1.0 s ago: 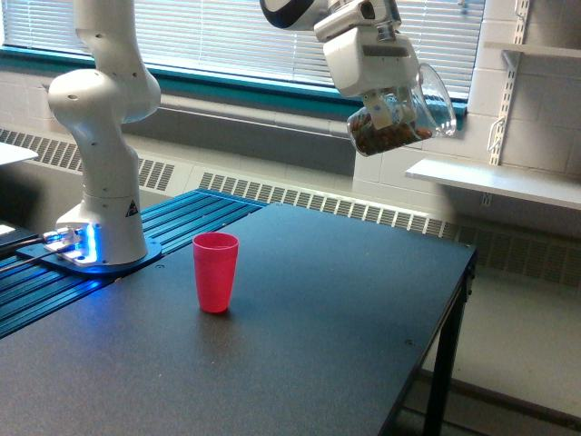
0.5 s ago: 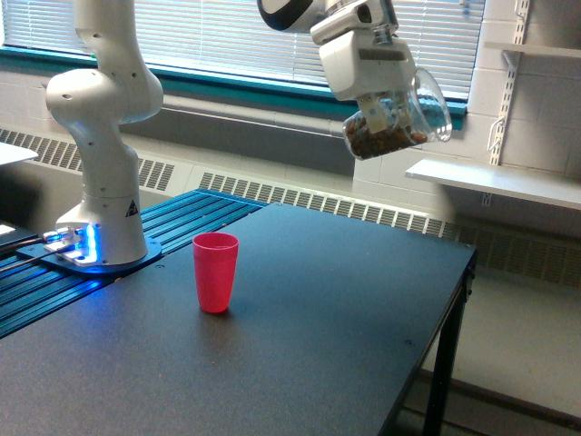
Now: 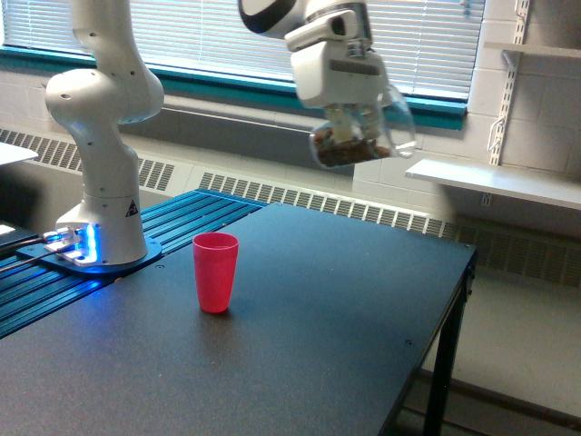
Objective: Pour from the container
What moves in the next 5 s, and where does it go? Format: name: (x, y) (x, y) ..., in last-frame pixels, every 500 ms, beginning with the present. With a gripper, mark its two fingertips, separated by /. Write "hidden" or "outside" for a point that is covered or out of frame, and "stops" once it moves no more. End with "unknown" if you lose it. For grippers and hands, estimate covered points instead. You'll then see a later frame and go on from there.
clear glass jar: (363, 129) (314, 130) (283, 140) (256, 143) (237, 144) (224, 152) (216, 155) (208, 158) (203, 158) stops
pile of brown almonds: (346, 150) (298, 147) (269, 155) (243, 155) (224, 155) (215, 160) (211, 162) (207, 168) (206, 171) (206, 176) (205, 181)
gripper: (355, 137)/(357, 137) (310, 136)/(313, 136) (277, 149)/(280, 149) (252, 146)/(256, 146) (232, 147)/(236, 147) (218, 153)/(222, 153) (211, 154)/(215, 154) (204, 160)/(207, 160) (199, 157)/(203, 157) stops

